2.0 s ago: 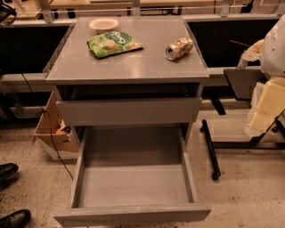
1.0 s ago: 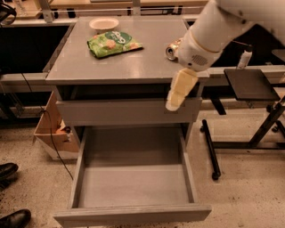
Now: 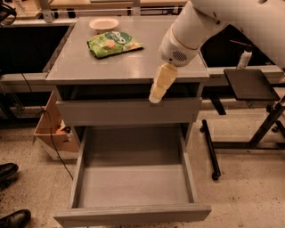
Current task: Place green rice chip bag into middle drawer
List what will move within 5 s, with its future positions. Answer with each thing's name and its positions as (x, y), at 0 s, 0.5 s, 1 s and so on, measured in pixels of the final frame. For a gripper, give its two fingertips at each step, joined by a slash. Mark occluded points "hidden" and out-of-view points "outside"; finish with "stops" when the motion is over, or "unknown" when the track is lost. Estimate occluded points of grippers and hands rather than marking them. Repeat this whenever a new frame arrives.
green rice chip bag: (113, 44) (113, 44) (113, 44) (113, 44) (113, 44) (113, 44) (113, 44) (112, 44) (111, 44) (112, 41) (113, 34)
robot gripper: (153, 101)/(160, 50) (137, 89)/(146, 43) (122, 73)/(133, 34) (110, 65)/(123, 29) (102, 61)/(116, 27) (96, 59)/(111, 26) (91, 55)/(107, 26) (89, 53)/(103, 28) (92, 53)/(102, 34) (98, 50)/(104, 36) (106, 37)/(111, 28)

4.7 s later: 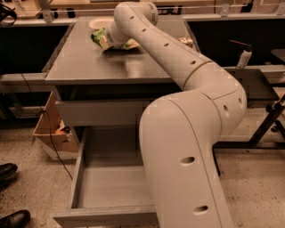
green rice chip bag: (114, 39) (116, 34) (127, 33) (142, 41) (147, 44) (148, 51) (155, 69) (157, 85) (160, 104) (167, 131) (170, 144)
robot gripper: (103, 46)/(107, 35) (110, 37)/(116, 28) (122, 37)/(128, 27) (140, 46)/(146, 34) (147, 49)/(151, 37) (149, 58)/(154, 43) (160, 77)/(165, 59) (162, 94)/(167, 75) (166, 114)/(170, 94) (174, 140)/(177, 120) (177, 152)/(179, 133)

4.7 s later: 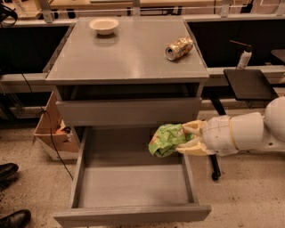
green rice chip bag: (170, 140) (170, 146) (171, 152) (159, 156) (147, 159) (139, 163) (138, 168) (137, 170) (135, 170) (131, 170) (128, 171)
robot gripper: (177, 149)/(179, 129) (177, 154)/(178, 135) (176, 160)/(178, 141) (163, 163)/(163, 145) (149, 167)/(148, 150) (140, 170)/(138, 154) (140, 175)/(137, 159) (138, 178)/(136, 163) (136, 179)/(134, 164) (132, 178)/(131, 163) (129, 177)/(128, 163)

